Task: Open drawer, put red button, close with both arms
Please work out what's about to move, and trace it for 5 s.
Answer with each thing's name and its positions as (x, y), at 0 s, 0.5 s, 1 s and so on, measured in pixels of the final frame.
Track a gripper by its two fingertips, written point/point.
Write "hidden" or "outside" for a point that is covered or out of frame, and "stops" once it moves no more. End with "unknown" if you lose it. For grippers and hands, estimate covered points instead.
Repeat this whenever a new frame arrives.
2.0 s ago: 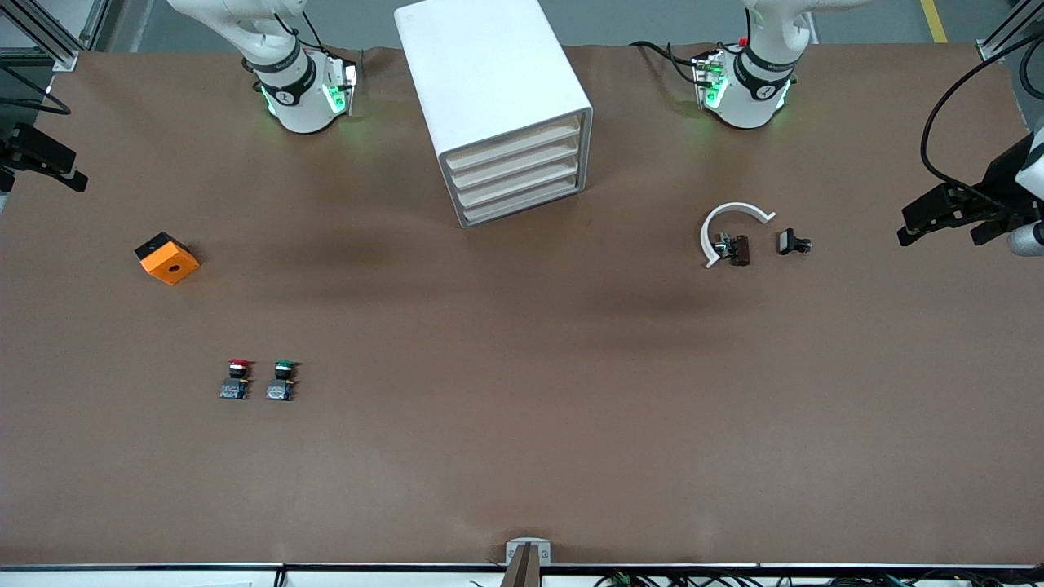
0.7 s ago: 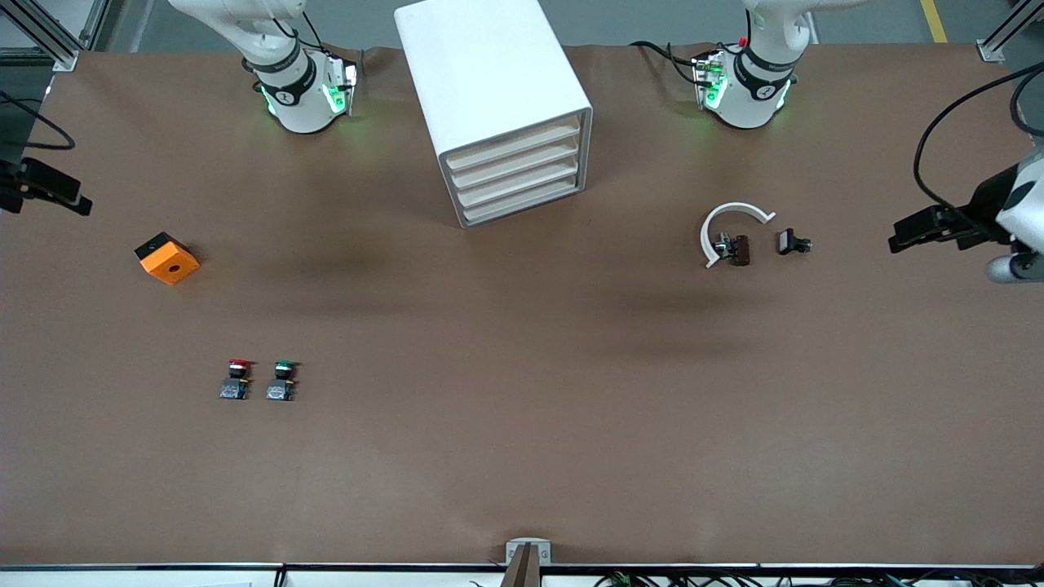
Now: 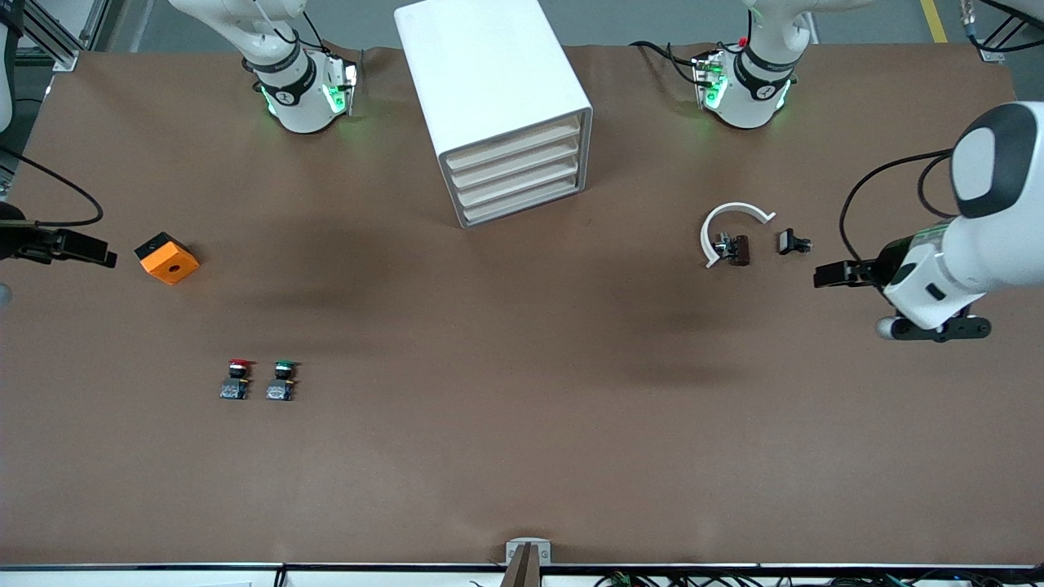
robot's left gripper: (816, 282)/(870, 281) (765, 299)/(816, 290) (711, 298)/(758, 277) (657, 283)/(695, 251) (619, 269)/(646, 228) (599, 263)/(613, 220) (585, 220)/(596, 183) (568, 203)/(577, 172) (555, 172)/(560, 153) (549, 155)/(554, 137) (545, 140)/(547, 130)
robot's right gripper: (52, 258)/(111, 262) (81, 320)/(134, 328) (138, 374)/(184, 383) (178, 392)/(221, 398) (193, 389)/(236, 394) (201, 389)/(243, 393) (203, 392)/(245, 395) (206, 391)/(248, 393) (209, 388)/(251, 390) (225, 391)/(243, 392) (221, 379)/(239, 382)

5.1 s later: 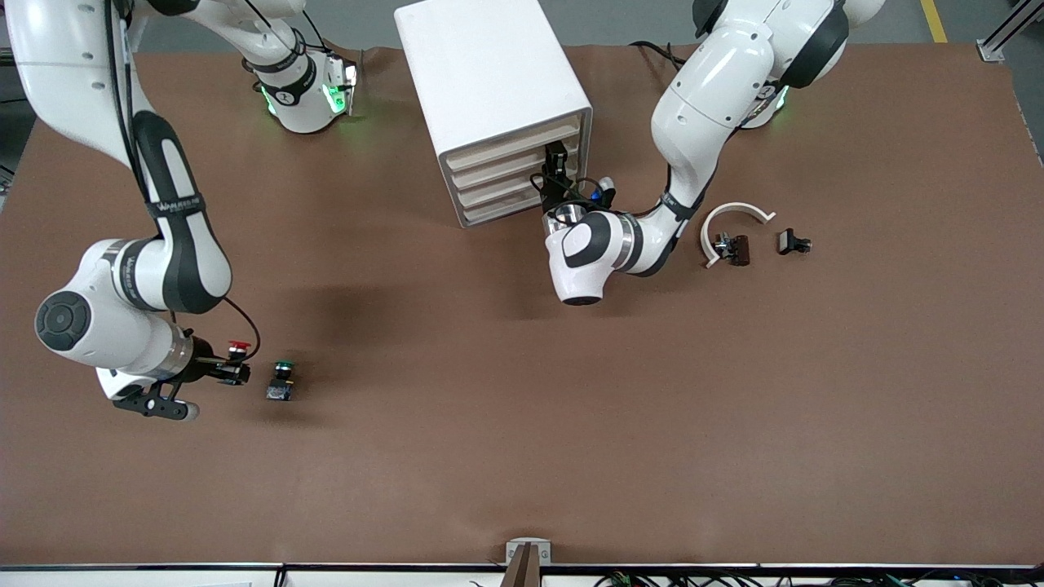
red push button: (235, 364) (281, 332) (330, 306) (394, 268) (456, 228) (487, 213) (512, 201) (523, 197) stops
white cabinet drawer: (502, 130) (502, 130) (508, 146) (514, 163) (519, 178) stops
robot's left gripper: (545, 139)/(547, 130) (546, 138)/(547, 135) (555, 155)/(555, 153) (567, 185)/(567, 183) (566, 205)/(567, 200) (564, 219)/(567, 203) (559, 235)/(575, 202) (564, 236)/(593, 202) (583, 251)/(617, 220) (596, 301)/(628, 271) (615, 347)/(646, 316)
robot's right gripper: (224, 373)/(243, 377) (271, 338)/(289, 347) (320, 310)/(338, 322) (376, 268)/(393, 282) (438, 228)/(452, 244) (473, 212)/(487, 229) (489, 201)/(503, 216) (501, 198)/(515, 212) (508, 200)/(522, 214) stops

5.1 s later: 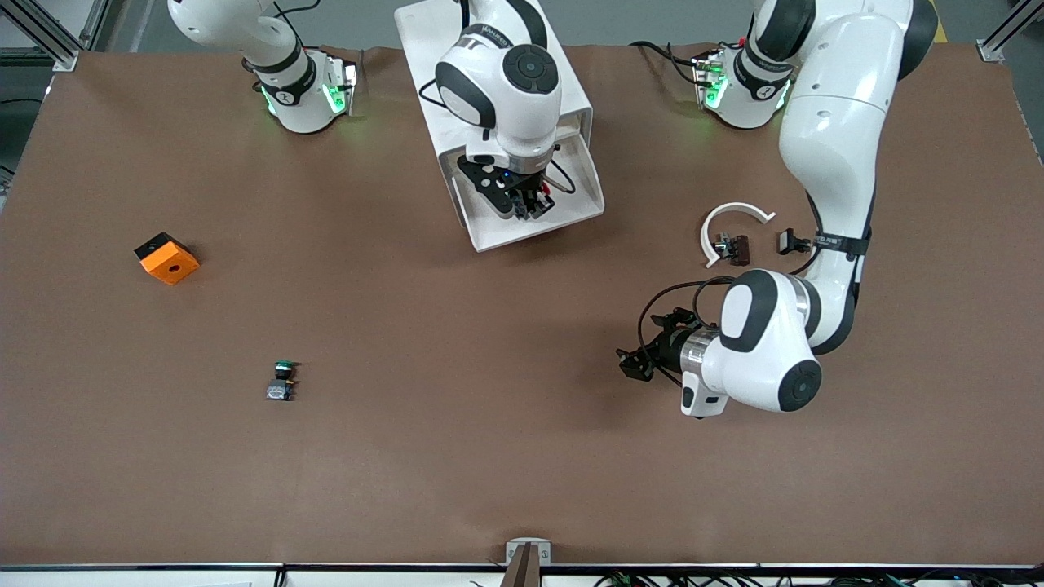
red push button: (528, 202) (527, 205) (527, 205) (527, 205) (527, 205) (527, 205) (527, 205) (526, 204) (521, 192) (515, 176) (511, 164)
white cabinet drawer: (520, 181) (520, 181) (520, 181) (520, 181) (520, 181) (520, 181) (520, 181) (520, 180) (516, 167) (510, 152) (506, 141)
robot's left gripper: (620, 353)/(651, 321) (632, 388)/(666, 359) (625, 397)/(662, 372) (611, 391)/(649, 368) (587, 365)/(628, 346) (562, 318)/(606, 306) (544, 295)/(588, 284) (529, 258)/(573, 249) (519, 230)/(563, 224) (514, 214)/(557, 206) (505, 201)/(547, 190)
robot's right gripper: (512, 200)/(527, 215) (500, 189)/(531, 222) (427, 206)/(473, 233) (286, 235)/(343, 250) (168, 251)/(228, 257) (90, 252)/(151, 255) (51, 241)/(113, 245) (32, 225)/(96, 229) (8, 195)/(75, 200) (23, 191)/(89, 195) (39, 183)/(103, 185)

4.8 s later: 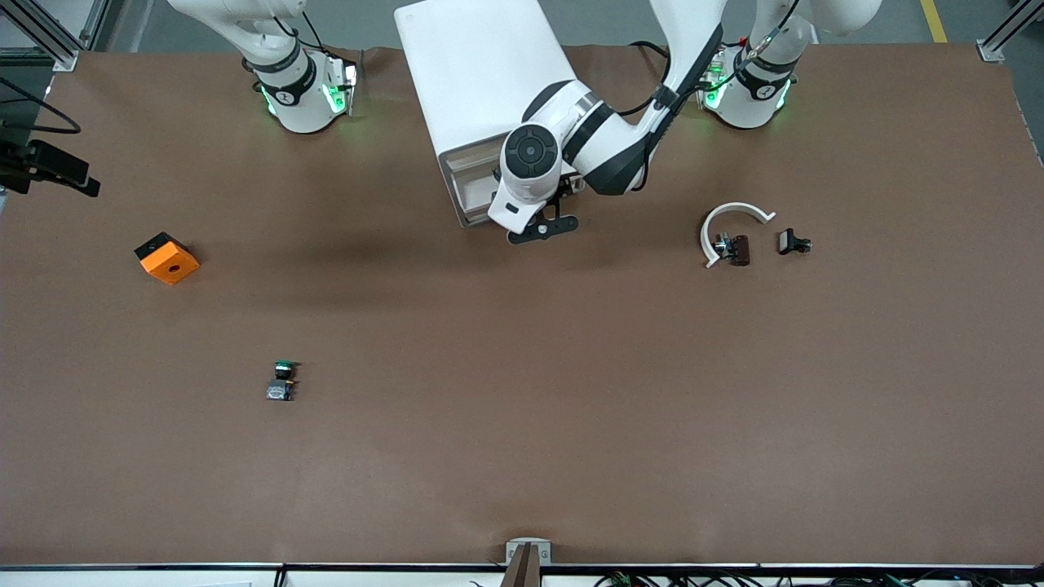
robot's left gripper: (510, 206)/(552, 195) (501, 196)/(542, 183) (495, 185)/(535, 170) (497, 190)/(537, 174) (528, 244)/(569, 226) (594, 276)/(640, 265) (653, 269)/(703, 266) (730, 267)/(781, 263) (802, 263)/(853, 262) (853, 256)/(907, 252) (869, 258)/(926, 254)

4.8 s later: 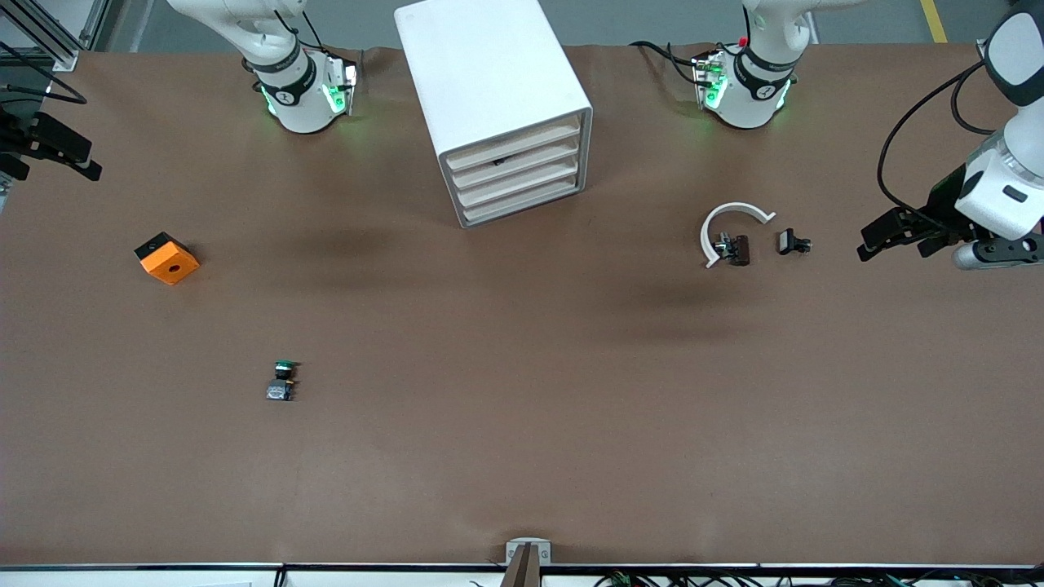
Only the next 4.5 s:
robot's left gripper: (863, 257)/(919, 253) (867, 265)/(924, 262) (874, 278)/(932, 275) (881, 280)/(941, 277) (879, 281)/(939, 279) (890, 270)/(957, 268) (906, 260)/(974, 257) (901, 255)/(968, 252) (895, 251)/(961, 248) (890, 250)/(956, 248)

